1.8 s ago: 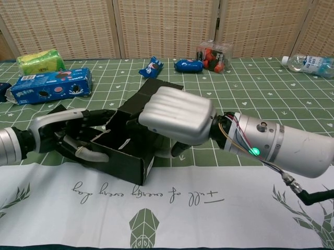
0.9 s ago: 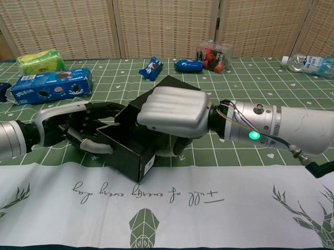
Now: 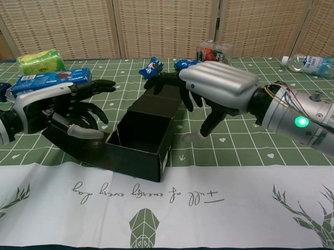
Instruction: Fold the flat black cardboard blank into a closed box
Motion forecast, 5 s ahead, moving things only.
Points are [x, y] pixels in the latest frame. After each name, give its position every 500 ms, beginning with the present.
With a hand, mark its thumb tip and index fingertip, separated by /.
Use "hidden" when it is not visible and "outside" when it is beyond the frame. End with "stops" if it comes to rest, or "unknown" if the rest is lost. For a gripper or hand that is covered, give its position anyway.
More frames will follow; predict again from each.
black cardboard box: [130, 137] [130, 137] [123, 141] [120, 136] [120, 136] [118, 135] [118, 131] [127, 117] [155, 87] [157, 76] [157, 74]
left hand: [103, 135]/[115, 83] [89, 114]/[100, 59] [79, 109]/[89, 54] [72, 107]/[82, 53] [70, 106]/[80, 51] [67, 105]/[77, 50] [64, 102]/[73, 48] [53, 87]/[56, 33] [35, 70]/[23, 15] [63, 80]/[45, 23] [79, 84]/[63, 22]
right hand: [183, 140]/[145, 87] [190, 162]/[184, 101] [162, 169]/[168, 113] [155, 157]/[165, 106] [147, 163]/[160, 111] [141, 166]/[156, 113] [141, 164]/[154, 112] [146, 145]/[163, 102] [165, 108]/[190, 79] [168, 98]/[194, 73] [168, 99]/[196, 73]

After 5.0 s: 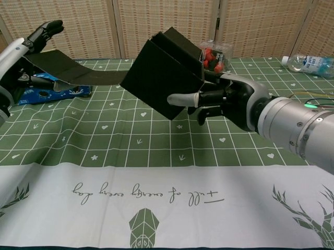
black cardboard box: [157, 74] [144, 84] [137, 102] [140, 110] [144, 118] [149, 127] [150, 132] [150, 133] [151, 135] [152, 137] [151, 138]
left hand: [79, 84]/[63, 22] [76, 80]/[61, 15] [86, 87]/[83, 24] [98, 99]/[105, 48] [109, 113]/[124, 72] [117, 131]/[134, 95] [116, 147]/[138, 113] [117, 158]/[141, 120] [118, 166]/[142, 125] [122, 172]/[142, 130] [125, 173]/[142, 133]
right hand: [168, 99]/[196, 73] [159, 117]/[185, 85] [149, 133]/[173, 94] [151, 141]/[172, 100] [154, 150]/[172, 107] [160, 158]/[174, 113] [164, 164]/[175, 117] [168, 167]/[176, 118] [169, 170]/[175, 119] [168, 172]/[173, 120] [167, 173]/[171, 120]

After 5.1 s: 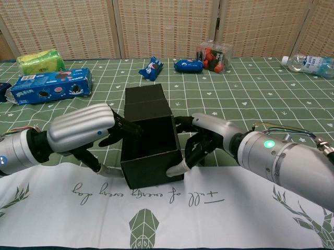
black cardboard box: [150, 139] [149, 137] [148, 134] [144, 133] [147, 134] [147, 134] [148, 133] [151, 132] [151, 127] stops
left hand: [125, 173]/[142, 134] [121, 171]/[142, 128] [108, 159]/[134, 104] [92, 140]/[115, 66] [90, 136]/[105, 60] [86, 133]/[93, 68] [104, 156]/[110, 90] [131, 159]/[132, 93] [119, 153]/[119, 93] [117, 157]/[120, 105] [130, 155]/[133, 110]
right hand: [166, 173]/[171, 120] [165, 171]/[171, 119] [163, 167]/[170, 116] [159, 164]/[166, 112] [177, 163]/[175, 109] [234, 101]/[229, 47] [262, 70]/[262, 16] [273, 74]/[273, 22] [274, 76]/[273, 24] [276, 77]/[276, 24] [280, 80]/[280, 28]

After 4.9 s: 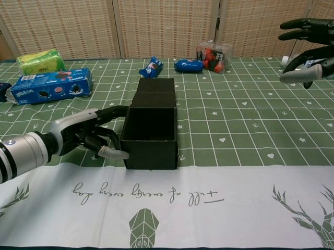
black cardboard box: [151, 127] [155, 124] [153, 113] [168, 119] [178, 117] [173, 122] [160, 123] [160, 123] [160, 126] [156, 126] [151, 125]
left hand: [129, 156]/[133, 109] [137, 154]/[134, 114] [131, 146]/[129, 102] [136, 159]/[140, 103] [141, 168]/[147, 109] [144, 164]/[147, 115] [135, 145]/[134, 106] [131, 151]/[129, 106] [119, 166]/[128, 111] [112, 174]/[127, 112] [108, 169]/[125, 109]
right hand: [280, 79]/[280, 26] [280, 86]/[280, 36] [247, 106]/[249, 65] [209, 97]/[206, 65] [179, 85]/[174, 55] [157, 73]/[159, 40] [154, 96]/[149, 65] [161, 110]/[149, 78] [170, 121]/[153, 89] [175, 127]/[160, 104] [170, 126]/[161, 106]

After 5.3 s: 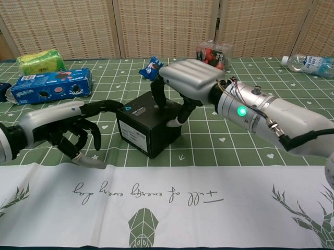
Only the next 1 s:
left hand: [106, 166]/[124, 106] [97, 157]/[115, 93] [61, 129]/[73, 64]
right hand: [167, 124]/[161, 107] [163, 115]/[159, 101] [225, 80]/[216, 60]

